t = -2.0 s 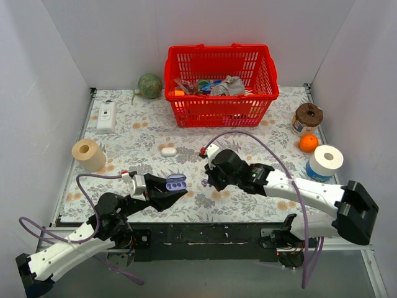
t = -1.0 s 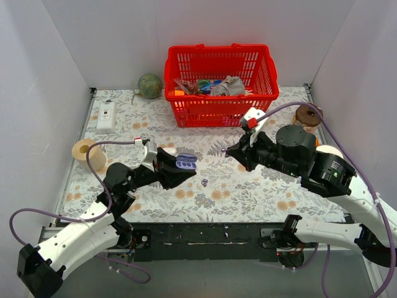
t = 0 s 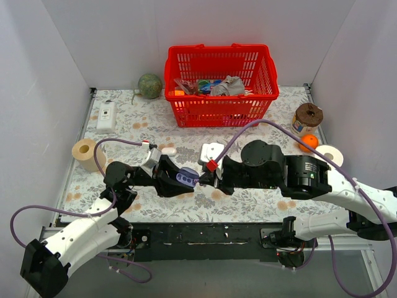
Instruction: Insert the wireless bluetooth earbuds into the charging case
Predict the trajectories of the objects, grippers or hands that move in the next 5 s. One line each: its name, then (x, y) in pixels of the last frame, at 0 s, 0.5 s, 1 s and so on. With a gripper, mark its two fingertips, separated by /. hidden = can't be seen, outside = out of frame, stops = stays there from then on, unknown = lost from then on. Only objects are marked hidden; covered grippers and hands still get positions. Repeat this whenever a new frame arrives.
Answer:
purple charging case: (187, 177) (186, 178) (185, 178) (184, 177) (183, 175) (172, 174) (166, 176) (165, 178) stops
purple earbud: (197, 181) (194, 182) (189, 181) (188, 180) (187, 179) (177, 178) (171, 180) (171, 181) stops
robot's left gripper: (195, 181)/(194, 189) (194, 182)/(193, 190) (194, 182)/(192, 190) (194, 180)/(193, 188) (191, 177)/(191, 185) (179, 175)/(180, 183) (174, 177)/(176, 184) stops
robot's right gripper: (198, 180)/(198, 180) (195, 182)/(195, 182) (190, 181)/(190, 181) (189, 180)/(189, 179) (208, 164)/(212, 157) (221, 176)/(222, 175) (207, 180)/(207, 180) (206, 180)/(206, 180) (206, 176)/(207, 175) (193, 179)/(198, 174) (194, 183)/(200, 178)

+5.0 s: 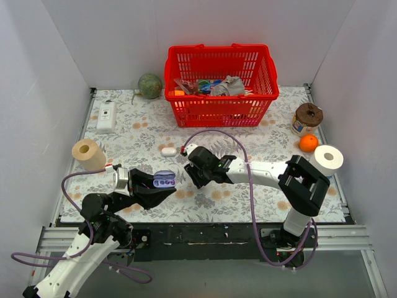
purple charging case: (164, 179) (164, 179) (164, 179) (165, 179) (165, 179) (165, 180) (165, 181) (169, 178) (175, 174) (177, 175) (179, 177)
purple earbud: (170, 183) (170, 183) (170, 183) (171, 183) (171, 183) (171, 183) (171, 184) (175, 182) (179, 179) (181, 181) (183, 183)
purple earbud: hidden hidden hidden hidden hidden hidden hidden hidden (214, 188) (203, 190) (193, 190)
robot's left gripper: (174, 179)/(175, 187) (174, 180)/(175, 187) (174, 180)/(176, 187) (174, 180)/(176, 187) (175, 180)/(176, 187) (175, 180)/(176, 187) (175, 181)/(176, 188) (176, 179)/(177, 186) (185, 176)/(184, 184) (189, 179)/(186, 187) (189, 182)/(186, 190)
robot's right gripper: (194, 183)/(201, 178) (196, 185)/(202, 179) (198, 183)/(201, 180) (201, 182)/(202, 180) (204, 184)/(207, 181) (208, 182)/(208, 182) (201, 182)/(201, 182) (194, 167)/(194, 167) (213, 189)/(213, 189) (205, 196)/(205, 196) (193, 193)/(193, 193)

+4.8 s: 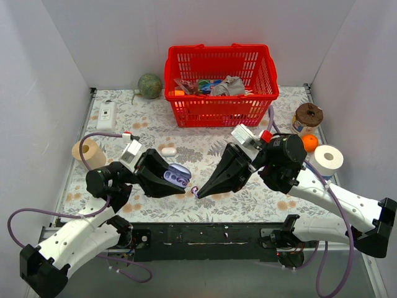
purple charging case: (177, 176) (182, 180) (187, 184) (187, 184) (187, 184) (187, 184) (189, 184) (189, 182) (189, 180) (194, 187) (195, 189)
purple earbud: (182, 182) (186, 186) (191, 191) (191, 192) (191, 192) (191, 192) (192, 191) (193, 189) (194, 185) (197, 193) (198, 195)
purple earbud: (195, 191) (189, 188) (182, 184) (181, 184) (181, 185) (181, 185) (181, 184) (187, 180) (198, 174) (198, 179) (198, 185)
robot's left gripper: (188, 180)/(185, 189) (192, 183)/(189, 191) (198, 189)/(195, 197) (198, 190)/(195, 198) (197, 190)/(194, 198) (198, 191)/(195, 199) (199, 190)/(196, 198) (199, 187)/(197, 195) (197, 184)/(197, 191) (199, 192)/(198, 199) (202, 196)/(200, 203)
robot's right gripper: (198, 194)/(198, 194) (188, 190)/(188, 190) (181, 188)/(181, 188) (181, 188)/(181, 188) (182, 189)/(182, 189) (182, 189)/(182, 189) (181, 185)/(181, 185) (184, 185)/(184, 185) (196, 176)/(196, 176) (199, 180)/(199, 180) (199, 187)/(199, 187)

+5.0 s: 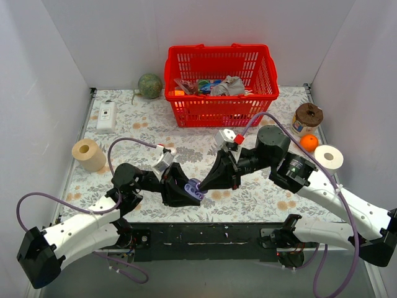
purple charging case: (195, 189) (197, 188) (198, 188) (199, 187) (199, 187) (199, 184) (197, 171) (181, 159) (169, 156) (167, 158) (166, 159)
purple earbud: (198, 195) (200, 194) (200, 194) (201, 193) (202, 193) (202, 189) (201, 176) (185, 163) (174, 159) (172, 161) (171, 161)
purple earbud: (198, 186) (196, 187) (194, 185) (194, 184) (194, 182) (206, 192) (223, 229) (228, 238) (228, 238) hidden hidden
robot's left gripper: (203, 196)/(200, 202) (205, 194)/(202, 201) (205, 195)/(202, 202) (206, 194)/(203, 200) (206, 193)/(204, 199) (206, 191)/(204, 198) (206, 178)/(206, 184) (187, 159)/(190, 163) (177, 159)/(181, 162) (174, 160)/(178, 163) (174, 161)/(178, 164)
robot's right gripper: (198, 187)/(198, 187) (197, 188)/(197, 188) (194, 185)/(194, 185) (194, 183)/(194, 183) (195, 185)/(195, 181) (196, 172)/(195, 161) (206, 157)/(210, 149) (224, 187)/(230, 183) (218, 229)/(225, 224) (221, 237)/(233, 233) (225, 240)/(235, 236)

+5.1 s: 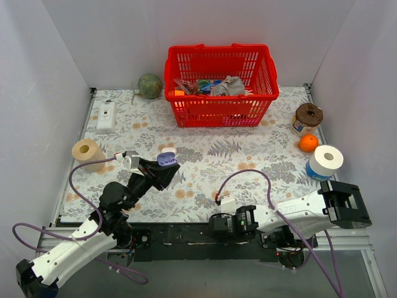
purple charging case: (166, 159) (166, 159) (164, 158) (162, 158) (160, 157) (158, 157) stops
purple earbud: (171, 161) (171, 161) (169, 161) (167, 160) (165, 159) stops
robot's left gripper: (174, 161)/(178, 164) (174, 161)/(179, 164) (171, 160)/(176, 163) (169, 159)/(174, 162) (166, 157)/(171, 160) stops
robot's right gripper: (226, 240)/(234, 237) (218, 230)/(220, 229) (211, 187)/(213, 185) (205, 187)/(207, 181) (204, 176)/(208, 170) (215, 188)/(221, 186) (210, 188)/(217, 186) (211, 190)/(218, 187) (209, 187)/(215, 184) (204, 188)/(209, 183) (207, 190)/(214, 182)

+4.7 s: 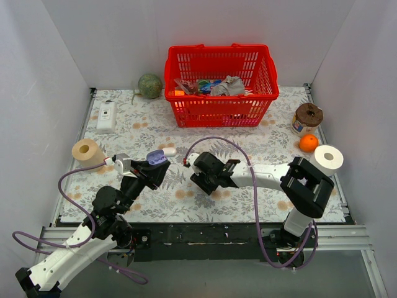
robot's right gripper: (204, 190)/(209, 182) (212, 184)/(213, 183) (213, 188)/(213, 188) (209, 182)/(209, 182) (200, 181)/(200, 181) (206, 168)/(211, 167) (202, 189)/(215, 187) (201, 187)/(213, 186) (200, 186)/(211, 185) (203, 188)/(210, 185) (205, 189)/(215, 183)

